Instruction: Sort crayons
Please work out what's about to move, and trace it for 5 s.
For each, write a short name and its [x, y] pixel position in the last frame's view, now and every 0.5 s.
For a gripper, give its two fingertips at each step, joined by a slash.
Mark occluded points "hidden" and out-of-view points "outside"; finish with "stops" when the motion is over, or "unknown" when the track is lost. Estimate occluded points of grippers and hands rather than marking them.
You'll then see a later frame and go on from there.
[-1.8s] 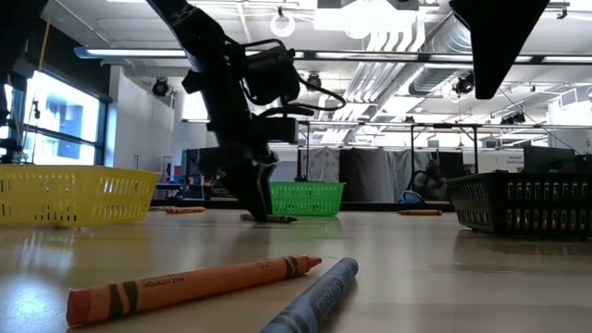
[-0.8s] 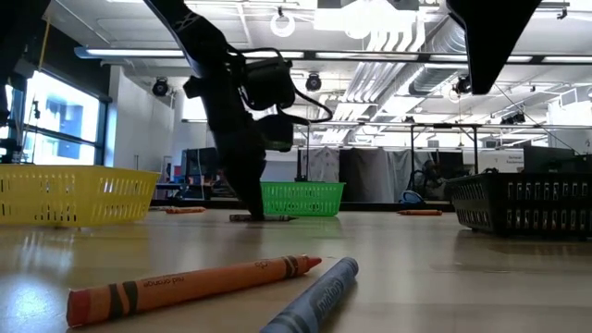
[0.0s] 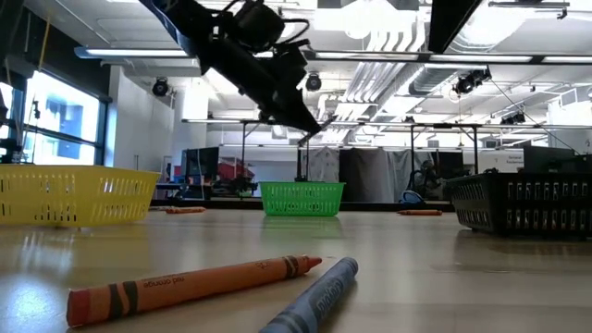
black crayon: [317, 130] [297, 166] hidden hidden hidden hidden hidden hidden hidden hidden hidden
robot's left gripper: [317, 131]/[317, 131] [302, 166]/[302, 166] [301, 178]/[303, 178] [314, 157]/[315, 152] [268, 132]/[261, 123] [214, 66]/[200, 51] [185, 25]/[167, 4] [195, 23]/[178, 4] [196, 24]/[179, 5] [195, 25]/[178, 6] [187, 34]/[169, 15]
robot's right gripper: [437, 53]/[440, 53] [418, 60]/[421, 59] [413, 66]/[416, 64] [419, 67]/[422, 66] [445, 52]/[449, 54] outside outside outside outside outside outside

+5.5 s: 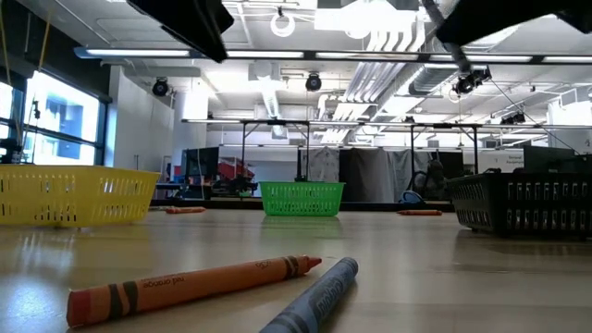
gray crayon: [444, 32] [424, 46] [407, 59] [406, 65] [390, 82] [329, 98] [295, 89] [295, 129] [299, 148] [302, 160] hidden
robot's left gripper: [224, 60]/[215, 51] [278, 54]/[274, 48] [260, 88]/[259, 87] [231, 111]/[231, 110] [214, 116]/[214, 116] [202, 109]/[200, 108] [196, 105]/[194, 103] [199, 99]/[197, 96] [199, 95]/[198, 92] [198, 92]/[197, 89] [200, 90]/[199, 86]
robot's right gripper: [444, 44]/[445, 44] [402, 53]/[403, 53] [408, 70]/[409, 70] [411, 73]/[411, 73] [389, 84]/[389, 83] [331, 104]/[332, 104] [295, 95]/[296, 95] [295, 134]/[296, 134] [299, 161]/[300, 162] [301, 164]/[305, 165] [339, 157]/[342, 162]

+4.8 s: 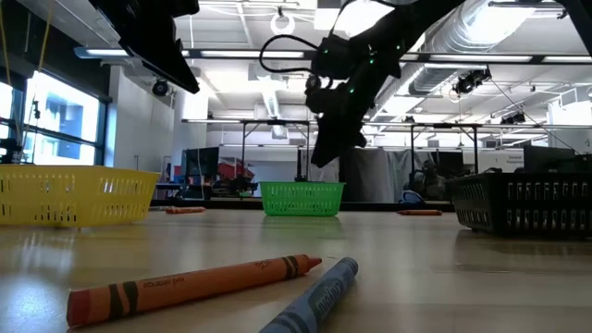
robot's left gripper: [198, 91]/[196, 88] [216, 82]/[215, 78] [242, 61]/[238, 53] outside outside outside outside outside outside outside outside
robot's right gripper: [313, 163]/[317, 166] [386, 155]/[387, 162] [501, 132]/[501, 143] outside outside outside outside outside outside outside outside

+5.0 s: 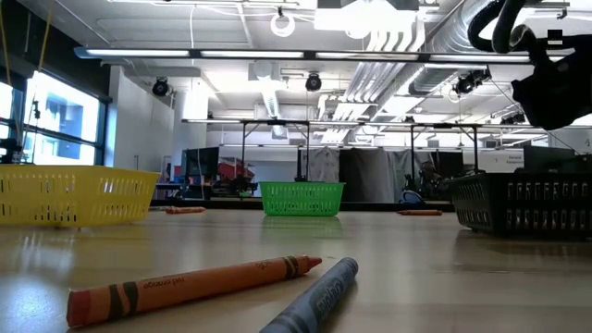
orange crayon: hidden hidden [566, 113] [514, 112] [536, 166] hidden hidden hidden hidden hidden hidden
robot's right gripper: outside outside [569, 125]/[569, 126] [480, 97]/[480, 97] [532, 179]/[532, 179] [555, 192]/[562, 192] [532, 96]/[538, 104] outside outside outside outside

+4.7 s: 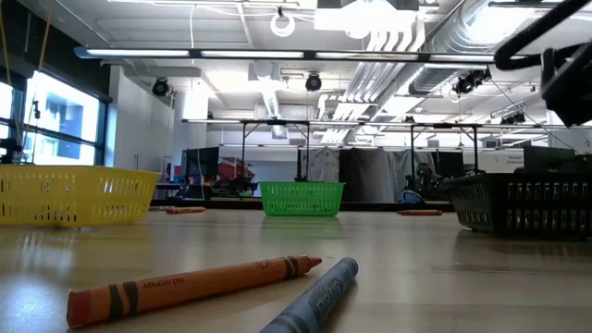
gray crayon: hidden hidden hidden hidden [524, 115] [399, 74] [333, 102] [306, 155] hidden hidden hidden
robot's left gripper: outside outside outside outside outside [220, 11]/[216, 3] [212, 38]/[209, 33] [205, 36]/[201, 29] [205, 32]/[201, 24] [212, 18]/[207, 9] outside
robot's right gripper: outside outside outside outside [523, 115]/[523, 115] [401, 82]/[401, 82] [331, 99]/[331, 99] [307, 169]/[307, 169] [300, 177]/[306, 179] [398, 142]/[402, 143] [441, 161]/[446, 158]

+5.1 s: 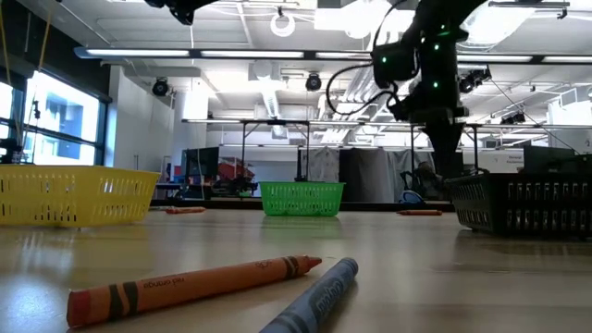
orange crayon: [420, 213] [420, 213] [420, 213] [421, 213] [423, 213] [427, 214] [447, 155] [492, 110] [539, 120] hidden hidden
robot's left gripper: outside [240, 3]/outside [240, 11]/[238, 7] [240, 12]/[238, 7] [239, 15]/[237, 10] stops
robot's right gripper: [443, 166]/[446, 164] [428, 196]/[430, 194] [429, 211]/[431, 208] [422, 212]/[424, 210] [425, 225]/[427, 223] [431, 224]/[432, 224] [432, 164]/[432, 164] [490, 101]/[490, 102] [546, 128]/[547, 129] [532, 159]/[535, 158] [536, 159]/[540, 158]

